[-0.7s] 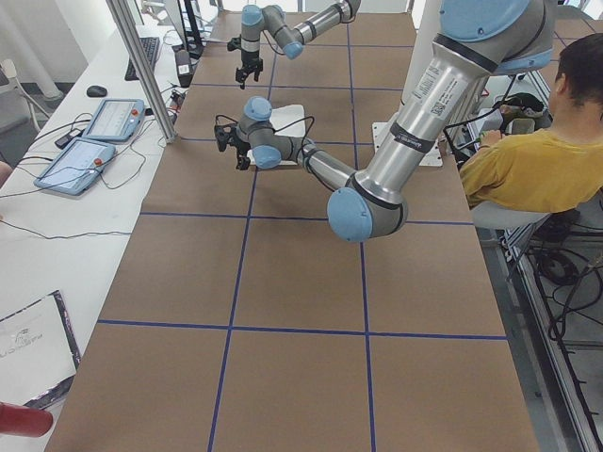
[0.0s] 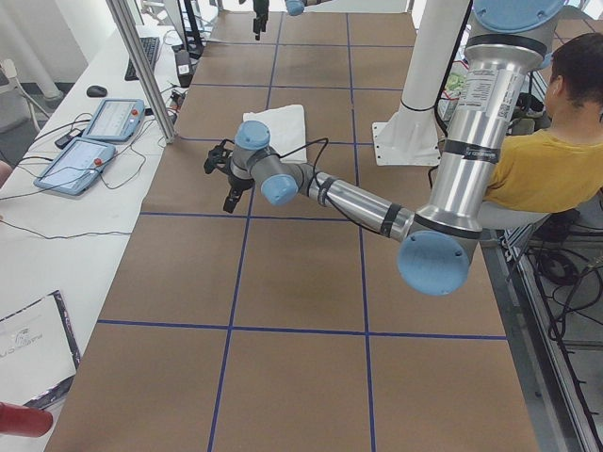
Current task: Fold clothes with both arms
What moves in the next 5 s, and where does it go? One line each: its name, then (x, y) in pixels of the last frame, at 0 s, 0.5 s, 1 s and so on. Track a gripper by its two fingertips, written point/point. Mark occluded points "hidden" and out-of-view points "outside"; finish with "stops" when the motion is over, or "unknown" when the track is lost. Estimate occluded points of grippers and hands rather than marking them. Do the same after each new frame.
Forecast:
robot's left gripper: (229, 211)/(241, 190) (208, 269)/(230, 247) (228, 313)/(249, 285) (233, 314)/(253, 285) (233, 310)/(253, 280) (243, 306)/(260, 276) (249, 307)/(262, 275) (251, 313)/(263, 281) stops
robot's right gripper: (259, 40)/(264, 32) (279, 17)/(280, 8) (290, 9)/(290, 1) (291, 10)/(291, 2) (295, 12)/(295, 6) stops

